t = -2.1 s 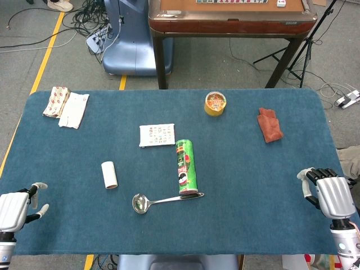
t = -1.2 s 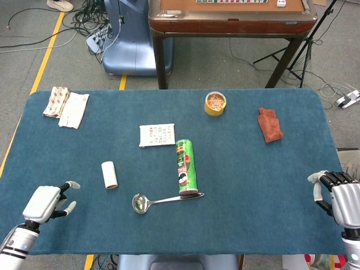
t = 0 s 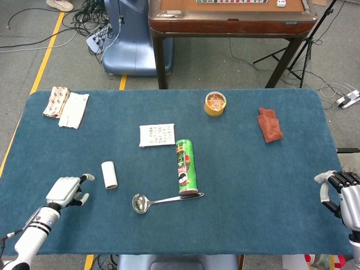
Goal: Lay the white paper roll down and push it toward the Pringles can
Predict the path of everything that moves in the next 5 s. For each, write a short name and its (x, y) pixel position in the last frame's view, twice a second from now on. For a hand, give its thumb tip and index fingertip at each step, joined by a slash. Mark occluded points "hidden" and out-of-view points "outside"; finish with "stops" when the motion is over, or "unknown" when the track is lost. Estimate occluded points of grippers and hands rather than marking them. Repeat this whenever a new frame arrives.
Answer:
white paper roll: (110, 175) (110, 175) (110, 175) (112, 174) (119, 173) (120, 172) (120, 172) (121, 172) (126, 171) stops
left robot hand: (88, 195)/(93, 179) (88, 194)/(94, 178) (93, 192)/(99, 177) (101, 192)/(106, 176) (108, 190)/(114, 174) (107, 190)/(113, 175) (102, 191)/(108, 176) (108, 192)/(114, 177) (114, 191)/(120, 176) (118, 190)/(125, 174) (110, 188)/(117, 173)

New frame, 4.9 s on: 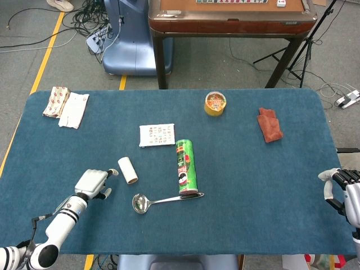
white paper roll: (128, 170) (128, 170) (129, 170) (134, 168) (134, 168) (136, 166) (141, 164) (141, 164) (145, 162) stops
left robot hand: (110, 189)/(118, 174) (109, 186)/(115, 170) (116, 184)/(123, 170) (124, 183)/(130, 167) (118, 184)/(124, 169) (122, 183)/(128, 168) (130, 181)/(137, 163) (123, 183)/(130, 167) (137, 183)/(144, 166) (134, 182)/(142, 164) (132, 183)/(140, 164)

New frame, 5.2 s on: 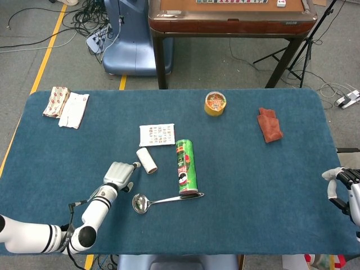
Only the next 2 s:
left robot hand: (132, 183)/(139, 165) (138, 184)/(146, 165) (129, 184)/(136, 164) (92, 189)/(99, 166) (64, 196)/(68, 170)
right robot hand: (332, 181)/(322, 176) (332, 181)/(322, 176) (328, 182)/(320, 177) (316, 190)/(313, 178) (307, 200)/(308, 175)

